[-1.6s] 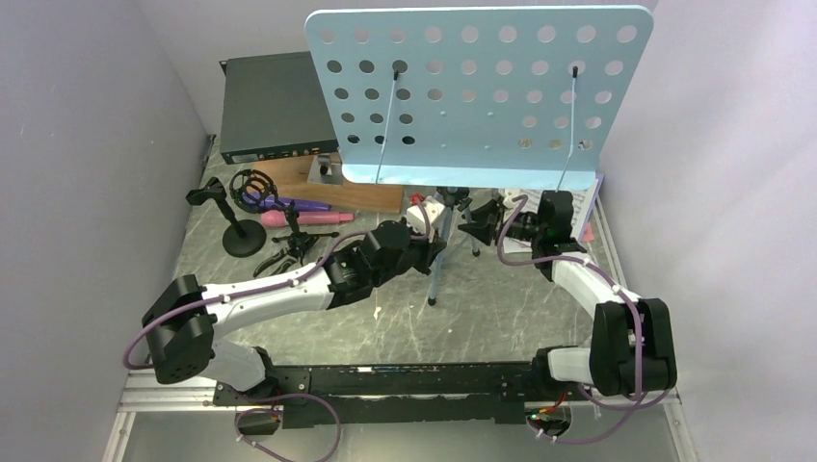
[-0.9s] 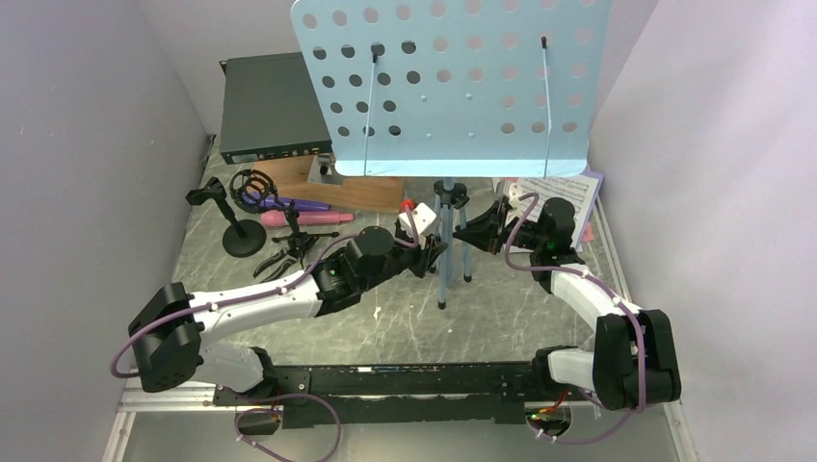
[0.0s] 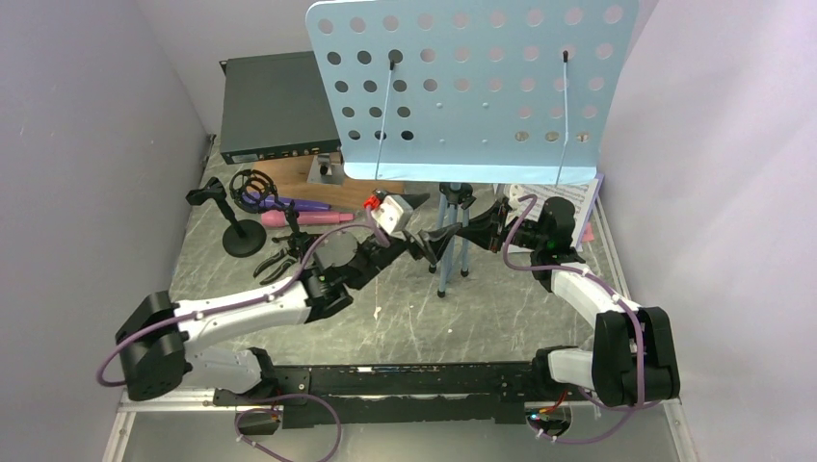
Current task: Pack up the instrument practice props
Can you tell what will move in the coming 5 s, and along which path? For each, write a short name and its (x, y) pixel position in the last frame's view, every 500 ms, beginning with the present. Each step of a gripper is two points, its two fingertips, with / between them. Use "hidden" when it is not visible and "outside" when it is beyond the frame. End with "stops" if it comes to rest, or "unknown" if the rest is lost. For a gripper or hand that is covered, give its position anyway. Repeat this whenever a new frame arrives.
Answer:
light blue perforated music stand: (467, 108) (467, 108) (467, 107) (466, 104) (466, 103) (469, 100) (475, 95) (488, 86) (492, 98) (497, 114) (514, 125)
robot's left gripper: (429, 195)/(459, 223) (442, 174)/(474, 200) (434, 225)/(452, 266) (446, 217)/(452, 264) (458, 179)/(461, 205) (445, 162)/(449, 183) (445, 161)/(445, 161) (469, 128)/(469, 128) (478, 140)/(478, 140) (493, 143)/(493, 143) (514, 151)/(514, 151)
robot's right gripper: (456, 229)/(457, 226) (456, 229)/(457, 226) (456, 229)/(457, 226) (456, 228)/(457, 225) (455, 228)/(457, 224) (455, 228)/(457, 224) (455, 229)/(456, 225) (451, 230)/(452, 229) (467, 243)/(468, 243) (469, 243)/(469, 245) (479, 249)/(480, 251)

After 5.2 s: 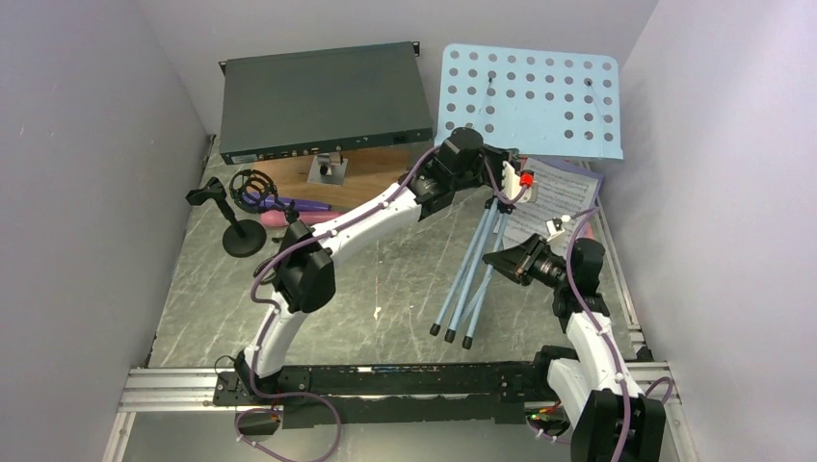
light blue perforated music stand: (521, 130) (522, 189) stops
robot's left gripper: (521, 159)/(521, 159) (533, 212)/(533, 212) (529, 232)/(529, 233) (513, 200)/(518, 234) (446, 179)/(467, 211) (297, 125)/(338, 139) (256, 144)/(304, 155) (264, 158)/(309, 169) (267, 163)/(311, 173) stops
robot's right gripper: (486, 254)/(487, 256) (496, 264)/(497, 267) (502, 257)/(506, 265) (498, 240)/(517, 256) (510, 196)/(537, 193) (530, 163)/(566, 147) (542, 145)/(581, 140) (552, 144)/(591, 141) stops

